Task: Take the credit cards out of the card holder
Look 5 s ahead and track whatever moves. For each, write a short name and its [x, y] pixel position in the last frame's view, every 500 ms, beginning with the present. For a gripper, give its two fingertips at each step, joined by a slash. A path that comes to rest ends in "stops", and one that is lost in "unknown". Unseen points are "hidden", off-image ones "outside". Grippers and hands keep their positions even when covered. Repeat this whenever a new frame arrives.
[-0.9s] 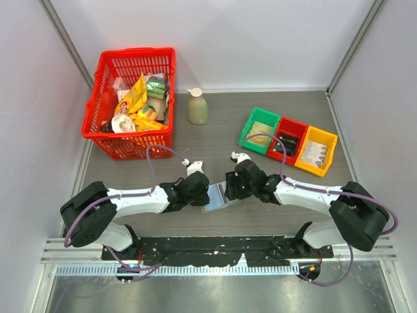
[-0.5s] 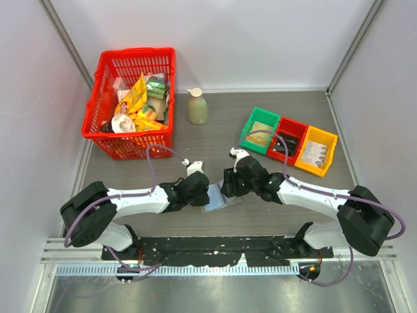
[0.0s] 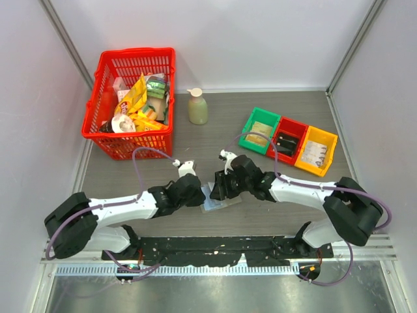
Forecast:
silver credit card: [211, 198] [211, 198] [211, 198] [212, 198] [213, 197] [223, 193] [234, 178] [237, 172] [237, 178] [235, 177] [233, 164]
robot's left gripper: [204, 196]/[205, 196] [202, 194]/[203, 194] [208, 196]/[209, 195] [208, 198]/[208, 198] [209, 198]/[209, 198] [209, 199]/[209, 199] [203, 190]/[215, 190] [211, 155]/[227, 172] [231, 164]/[234, 178] [230, 178]/[230, 178] [228, 164]/[228, 164]
robot's right gripper: [211, 196]/[218, 194] [225, 192]/[234, 189] [223, 186]/[231, 184] [223, 198]/[227, 198] [222, 199]/[222, 199] [229, 195]/[229, 195] [241, 181]/[241, 181] [247, 175]/[247, 175] [247, 181]/[247, 181] [244, 183]/[248, 174] [239, 176]/[245, 166]

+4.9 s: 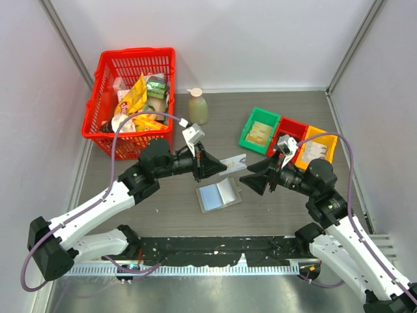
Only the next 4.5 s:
silver credit card: [233, 164] [236, 161] [240, 159] [262, 148] [307, 148] [311, 151] stops
robot's left gripper: [227, 167]/[227, 167] [230, 160]/[230, 160] [228, 161]/[230, 163] [153, 133]/[174, 135] [101, 165]/[124, 156] [94, 167]/[118, 157] [92, 169]/[116, 158] [86, 172]/[108, 160] [79, 180]/[100, 165] [84, 182]/[104, 168]
robot's right gripper: [240, 178]/[247, 167] [239, 168]/[242, 158] [242, 160]/[242, 160] [265, 147]/[265, 147] [315, 148]/[315, 148] [316, 147]/[316, 148] [305, 150]/[312, 158] [328, 133]/[344, 147] [331, 143]/[355, 154] [328, 157]/[351, 168]

